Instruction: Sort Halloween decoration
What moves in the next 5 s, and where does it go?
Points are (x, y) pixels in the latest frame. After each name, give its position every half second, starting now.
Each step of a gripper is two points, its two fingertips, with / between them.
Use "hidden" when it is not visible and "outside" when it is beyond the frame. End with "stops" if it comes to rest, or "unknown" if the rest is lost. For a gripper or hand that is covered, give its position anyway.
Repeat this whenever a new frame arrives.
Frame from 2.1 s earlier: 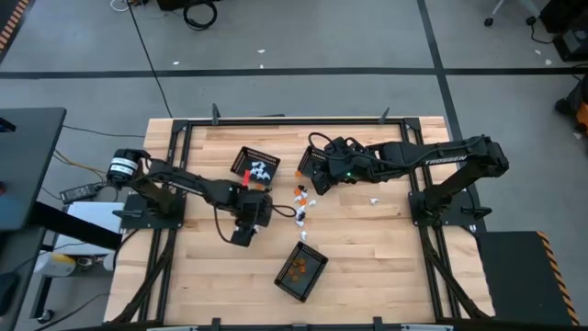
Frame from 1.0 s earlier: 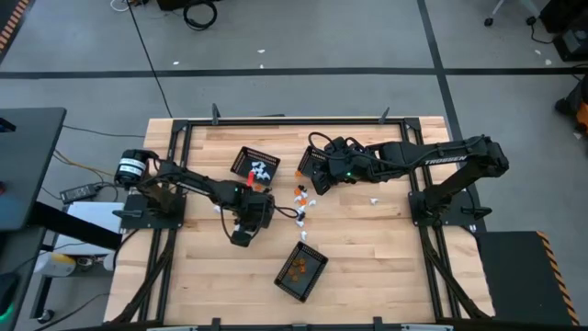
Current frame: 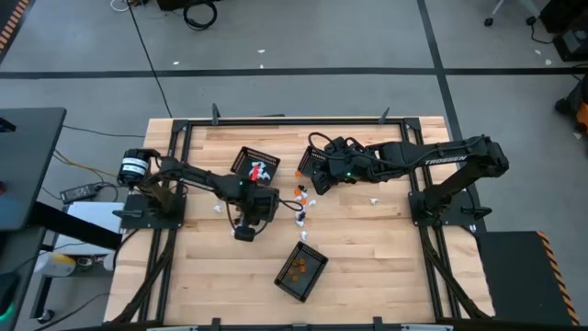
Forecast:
robot's left gripper: (258, 223)/(258, 223) (263, 218)/(262, 224) (244, 222)/(242, 230) (235, 229)/(234, 239) (239, 226)/(238, 241) (238, 229)/(237, 239) (238, 229)/(237, 238) (239, 226)/(238, 235) (241, 222)/(241, 231) stops

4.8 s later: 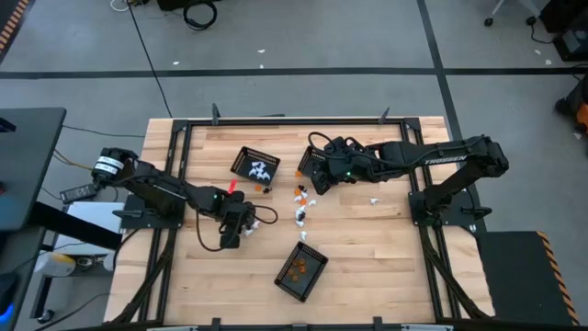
robot's left gripper: (242, 222)/(241, 229) (242, 223)/(242, 228) (242, 224)/(242, 227) (241, 223)/(241, 226) (247, 200)/(248, 203) (256, 168)/(257, 170) (254, 165)/(256, 167) (256, 159)/(259, 164) (258, 159)/(262, 165) (246, 176)/(249, 183) (237, 196)/(240, 203)
robot's right gripper: (314, 168)/(319, 163) (314, 168)/(319, 163) (314, 168)/(319, 163) (314, 168)/(319, 164) (314, 167)/(320, 163) (314, 164)/(320, 160) (314, 160)/(320, 156) (314, 158)/(319, 154) (315, 157)/(320, 152) (310, 192)/(314, 188) (308, 215)/(311, 208)

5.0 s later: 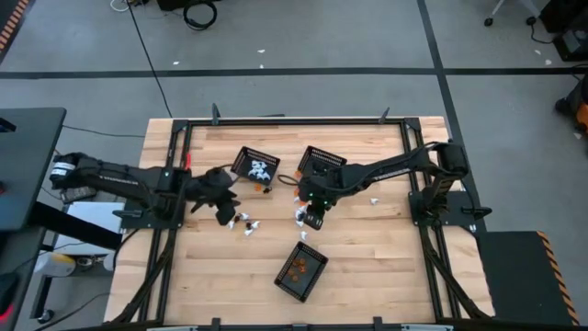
robot's left gripper: (237, 196)/(240, 203) (243, 206)/(246, 213) (238, 217)/(241, 224) (238, 215)/(241, 221) stops
robot's right gripper: (308, 215)/(311, 208) (312, 218)/(313, 205) (313, 220)/(314, 208) (315, 210)/(315, 199) (312, 210)/(313, 201) (312, 208)/(312, 207) (311, 208)/(311, 208) (309, 203)/(309, 203) (298, 199)/(298, 199) (280, 185)/(280, 185) (261, 168)/(261, 168)

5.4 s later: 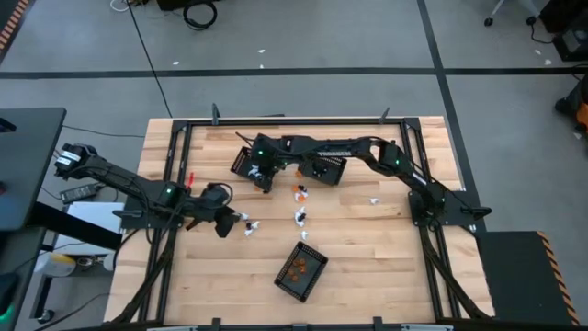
robot's left gripper: (235, 212)/(239, 218) (222, 206)/(226, 213) (221, 213)/(224, 219) (226, 224)/(231, 231) (248, 230)/(253, 238) (250, 226)/(254, 235) (244, 230)/(247, 236) (245, 231)/(247, 234) (249, 227)/(251, 230) (252, 212)/(253, 212) (259, 180)/(259, 180)
robot's right gripper: (259, 170)/(260, 168) (259, 156)/(261, 152) (271, 161)/(273, 157) (290, 150)/(292, 145) (291, 146)/(292, 141) (292, 157)/(293, 152) (287, 160)/(287, 155) (287, 161)/(288, 157) (298, 151)/(299, 147) (303, 143)/(304, 138) (303, 143)/(303, 138)

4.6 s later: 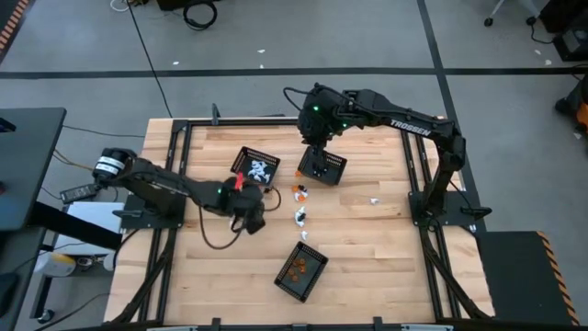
robot's left gripper: (254, 204)/(254, 204) (258, 171)/(258, 171) (255, 161)/(255, 161) (256, 164)/(256, 164) (259, 159)/(263, 162) (266, 187)/(268, 193) (267, 210)/(268, 219) (262, 215)/(264, 223) (257, 218)/(260, 226) (258, 221)/(259, 226) (261, 219)/(262, 222)
robot's right gripper: (303, 143)/(303, 138) (303, 143)/(304, 138) (302, 142)/(303, 138) (301, 142)/(302, 137) (299, 140)/(300, 135) (306, 138)/(307, 133) (300, 144)/(301, 139) (299, 156)/(299, 152) stops

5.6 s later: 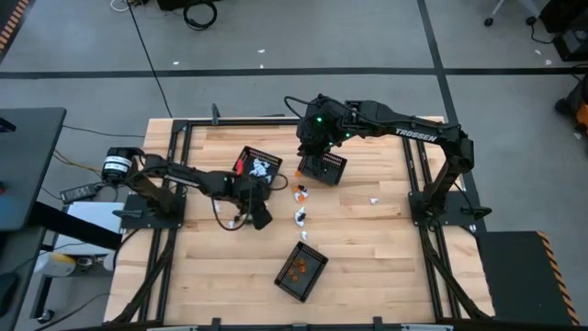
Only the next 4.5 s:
robot's left gripper: (264, 207)/(266, 210) (264, 180)/(266, 183) (256, 166)/(259, 168) (253, 167)/(258, 171) (258, 162)/(265, 167) (252, 177)/(257, 185) (252, 198)/(255, 207) (254, 217)/(257, 226) (251, 221)/(252, 225) (254, 220)/(254, 221)

